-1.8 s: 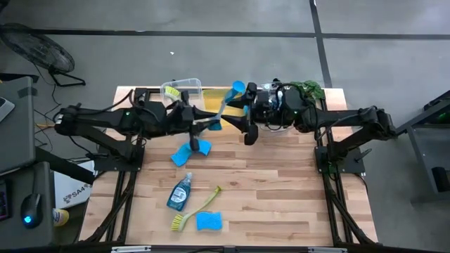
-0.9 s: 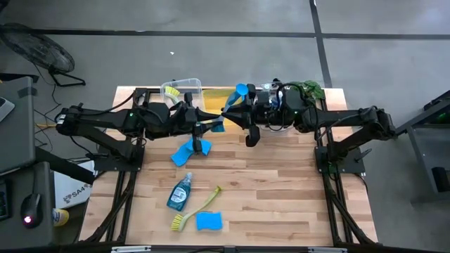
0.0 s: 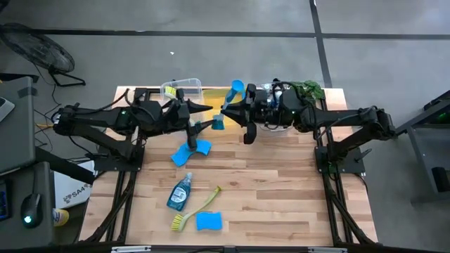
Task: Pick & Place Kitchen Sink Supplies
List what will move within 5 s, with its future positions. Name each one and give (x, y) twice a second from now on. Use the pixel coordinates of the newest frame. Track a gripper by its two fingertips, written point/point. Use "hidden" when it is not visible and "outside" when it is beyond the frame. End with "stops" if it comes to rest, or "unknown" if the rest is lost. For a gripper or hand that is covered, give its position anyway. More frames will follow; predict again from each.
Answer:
blue dish brush: (228, 104) (228, 93) (209, 92) (185, 86) (180, 92) (182, 98) (182, 104) (181, 108) stops
robot's left gripper: (213, 107)/(216, 119) (183, 98)/(187, 110) (174, 97)/(178, 108) (165, 102)/(168, 112) (153, 99)/(156, 109) (152, 102)/(155, 112) stops
robot's right gripper: (221, 109)/(221, 107) (222, 101)/(222, 100) (207, 98)/(207, 97) (183, 94)/(184, 92) (179, 95)/(180, 95) (185, 103)/(186, 103) (185, 106)/(187, 104) (182, 104)/(185, 102) (186, 116)/(189, 111) (200, 138)/(202, 131) (200, 148)/(202, 141)

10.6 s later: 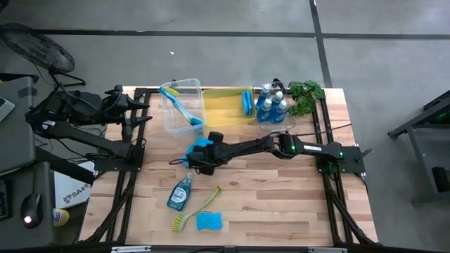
blue sponge: (204, 144) hidden hidden hidden hidden (197, 142) (194, 137) (191, 132) (198, 127) (221, 121) (240, 96)
robot's left gripper: (150, 107)/(153, 117) (150, 107)/(153, 117) (150, 107)/(153, 117) (150, 107)/(153, 117) (151, 108)/(153, 118) (151, 108)/(153, 119) (150, 109)/(153, 119) (150, 109)/(153, 119) (150, 109)/(153, 118) (150, 106)/(153, 115) (144, 94)/(150, 102)
robot's right gripper: (209, 151)/(209, 150) (210, 148)/(210, 148) (220, 136)/(220, 136) (227, 130)/(227, 130) (211, 139)/(211, 139) (201, 156)/(201, 156) (188, 158)/(188, 158) (188, 139)/(188, 139) (201, 139)/(201, 139) (220, 135)/(220, 135) (243, 98)/(243, 98)

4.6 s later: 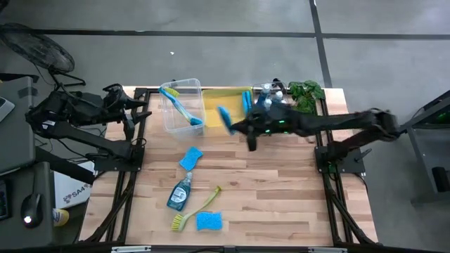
blue sponge: (226, 120) (243, 90) (234, 96) (234, 97) (234, 97) (235, 98) (234, 99) (230, 106) (225, 113) stops
robot's left gripper: (149, 104)/(153, 112) (144, 93)/(150, 100) (151, 96)/(158, 102) (157, 98)/(164, 106) (157, 101)/(163, 109) (157, 102)/(163, 111) (157, 102)/(163, 111) (157, 102)/(163, 111) (157, 102)/(163, 111) (160, 109)/(166, 118) (167, 141)/(172, 147)
robot's right gripper: (229, 127)/(229, 127) (241, 97)/(241, 97) (234, 99)/(234, 99) (234, 100)/(234, 100) (234, 101)/(234, 101) (234, 102)/(234, 102) (234, 102)/(235, 102) (231, 100)/(234, 100) (213, 94)/(215, 93) (210, 112)/(212, 110) (218, 120)/(218, 117)

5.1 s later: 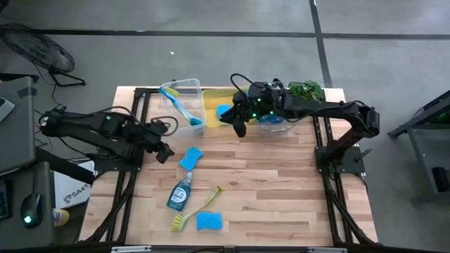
robot's left gripper: (169, 148)/(174, 153) (174, 165)/(180, 168) (174, 183)/(181, 186) (177, 183)/(188, 188) (174, 184)/(187, 189) (173, 186)/(186, 191) (172, 184)/(185, 189) (173, 190)/(186, 197) (182, 188)/(194, 193) stops
robot's right gripper: (220, 120)/(220, 117) (237, 121)/(237, 117) (248, 122)/(249, 118) (250, 123)/(250, 118) (252, 129)/(253, 125) stops

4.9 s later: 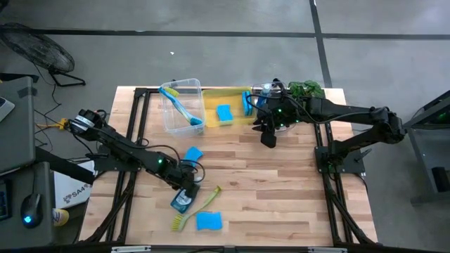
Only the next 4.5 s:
blue dish soap bottle: (186, 197) (186, 197) (187, 199) (188, 200) (188, 201) (187, 201) (184, 201) (185, 200) (203, 193) (238, 179)
robot's left gripper: (184, 188)/(195, 195) (183, 191)/(194, 199) (185, 190)/(196, 199) (187, 188)/(197, 199) (186, 188)/(196, 200) (186, 192)/(196, 204) (184, 195)/(193, 206) (182, 193)/(189, 203) (205, 186)/(210, 198) (239, 169)/(244, 184)
robot's right gripper: (252, 129)/(253, 125) (252, 128)/(253, 124) (252, 128)/(253, 124) (254, 130)/(254, 126) (254, 131)/(255, 127) (254, 131)/(255, 127) (255, 140)/(256, 136) (257, 158)/(258, 154) (258, 174)/(259, 169) (266, 179)/(266, 173)

